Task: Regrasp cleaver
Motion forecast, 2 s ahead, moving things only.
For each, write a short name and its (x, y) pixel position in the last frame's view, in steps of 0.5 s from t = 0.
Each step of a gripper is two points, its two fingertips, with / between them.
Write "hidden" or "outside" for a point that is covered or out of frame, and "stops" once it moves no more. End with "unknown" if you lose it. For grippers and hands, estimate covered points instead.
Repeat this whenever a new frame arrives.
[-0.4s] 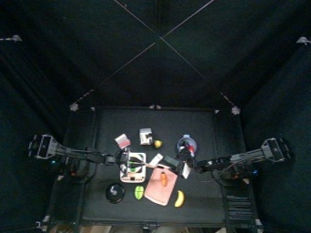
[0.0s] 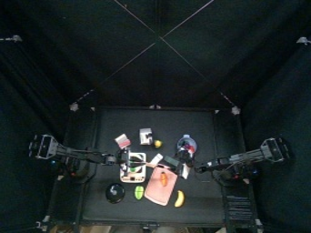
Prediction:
robot's right gripper: (169, 169)/(172, 158) (166, 174)/(168, 163) (164, 175)/(166, 163) (164, 172)/(165, 167) (164, 172)/(165, 168)

